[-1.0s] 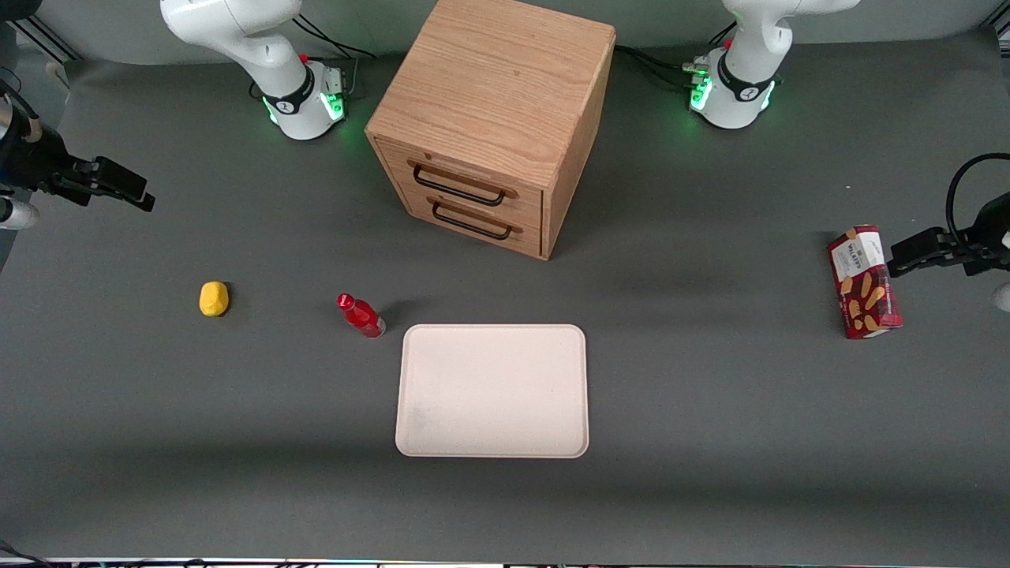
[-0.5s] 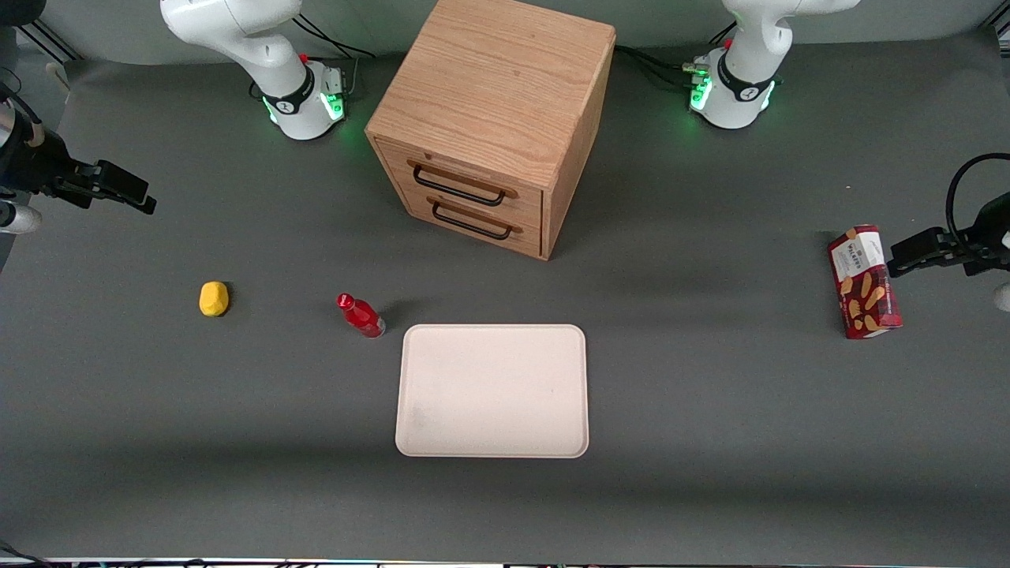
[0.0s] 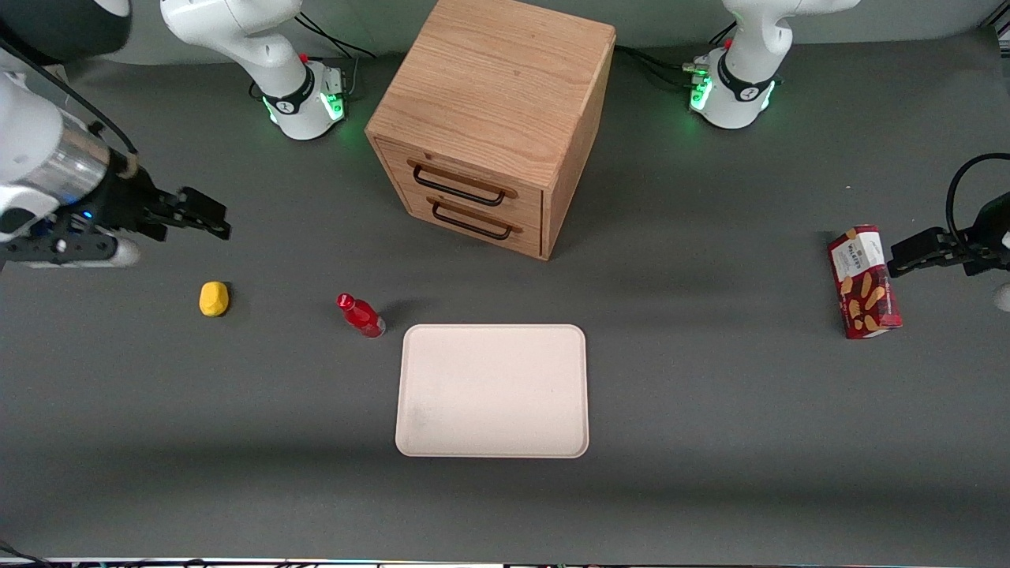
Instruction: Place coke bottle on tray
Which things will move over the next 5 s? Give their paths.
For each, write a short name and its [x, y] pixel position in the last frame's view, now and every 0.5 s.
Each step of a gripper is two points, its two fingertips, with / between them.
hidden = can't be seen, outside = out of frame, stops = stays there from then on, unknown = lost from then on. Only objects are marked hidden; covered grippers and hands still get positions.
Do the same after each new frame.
red coke bottle: [361, 316] [361, 316] [361, 316] [361, 316] [361, 316] [361, 316] [357, 318] [337, 325] [295, 324] [325, 374] [375, 419]
gripper: [171, 236]/[229, 235] [229, 267]/[288, 265] [270, 298]/[322, 297] [314, 303]/[360, 305] [323, 304]/[367, 305] [331, 308]/[363, 308] [340, 309]/[355, 310] [317, 315]/[334, 315] [261, 308]/[283, 306] [293, 363]/[316, 360] [351, 412]/[371, 408]

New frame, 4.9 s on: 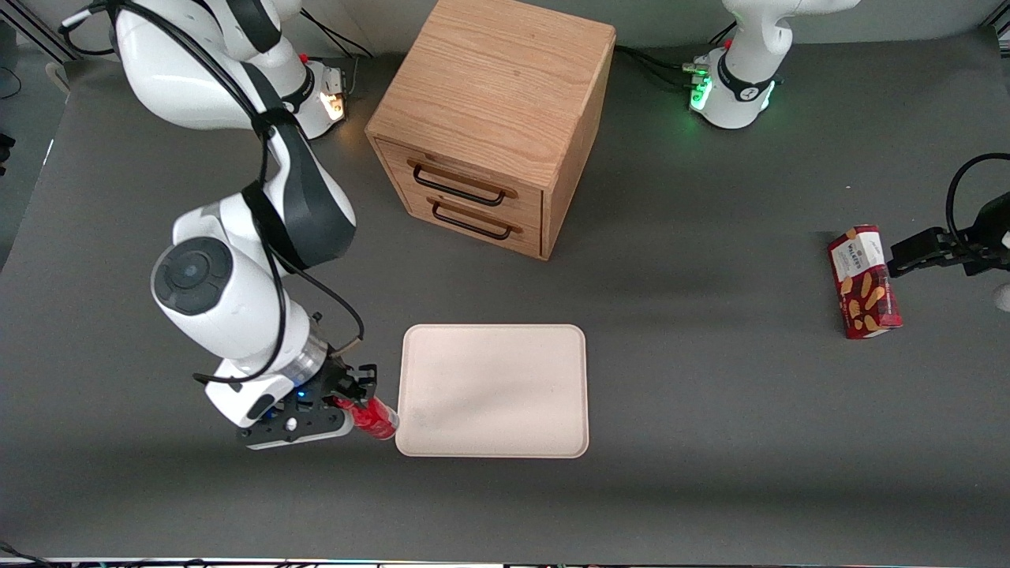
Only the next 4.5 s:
red coke bottle: [369, 415] [398, 432] [410, 428] stops
gripper: [344, 408]/[364, 404] [373, 426]/[392, 422] [389, 421]/[407, 418] [388, 421]/[405, 418] [390, 423]/[408, 419] [376, 432]/[424, 422] [317, 429]/[371, 426] [195, 312]/[249, 320] [129, 225]/[182, 231] [104, 209]/[158, 216]

